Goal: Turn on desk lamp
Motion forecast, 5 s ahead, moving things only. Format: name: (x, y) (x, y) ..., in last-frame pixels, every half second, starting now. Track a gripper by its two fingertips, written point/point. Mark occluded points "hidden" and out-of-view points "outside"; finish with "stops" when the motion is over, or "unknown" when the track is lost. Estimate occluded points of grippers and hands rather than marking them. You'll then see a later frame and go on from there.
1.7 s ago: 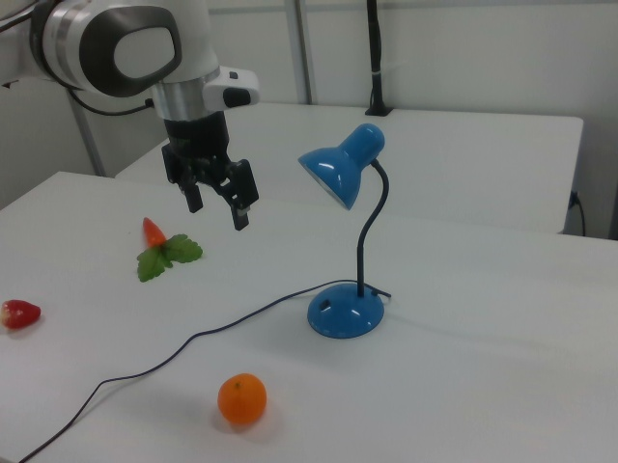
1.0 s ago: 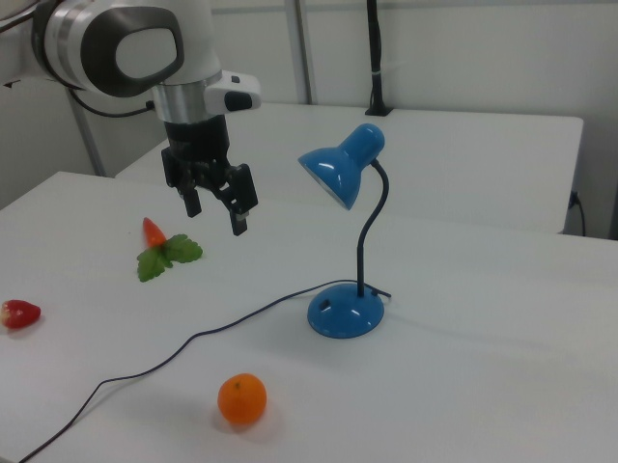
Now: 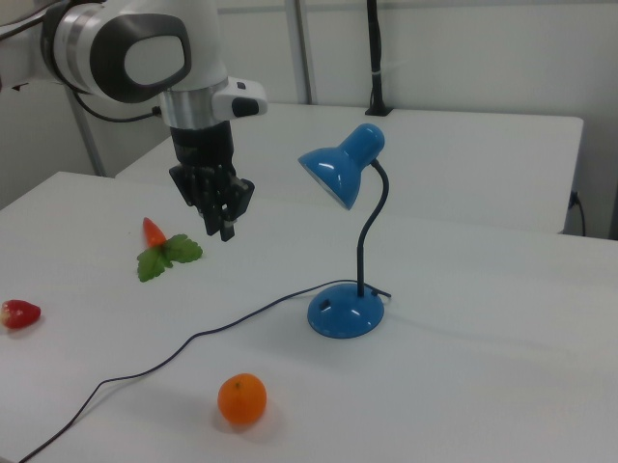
gripper: (235, 237)/(220, 231) (250, 226)/(247, 224) (278, 236)/(275, 234) (294, 257)/(292, 255) (308, 275)/(307, 273) (322, 291)/(322, 290) (329, 291)/(329, 290) (334, 295)/(333, 294) stops

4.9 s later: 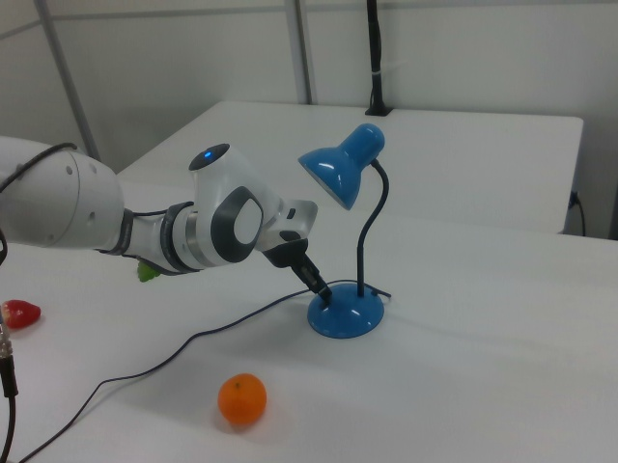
blue desk lamp: (348, 231) (349, 231) (351, 230) (354, 229) (357, 228) (361, 227) (363, 227) stops
gripper: (335, 295)/(334, 293) (335, 297)/(334, 295) (337, 296)/(336, 294) (340, 294)/(339, 293) (346, 292)/(345, 291) (348, 292)/(347, 290) (349, 292)/(349, 291) (351, 294)/(351, 292) (353, 296)/(353, 295) (351, 295)/(351, 294) (350, 303)/(350, 302)

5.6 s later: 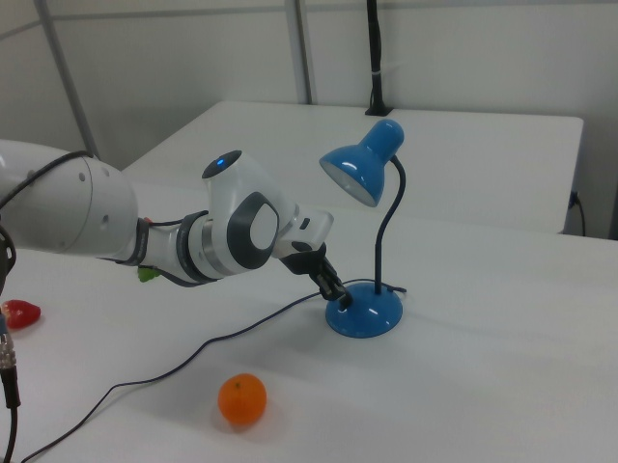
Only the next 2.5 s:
gripper: (356, 301)/(356, 300) (358, 301)/(357, 300) (359, 298)/(359, 297) (354, 287)/(354, 285) (301, 297)/(299, 295) (270, 290)/(244, 278)

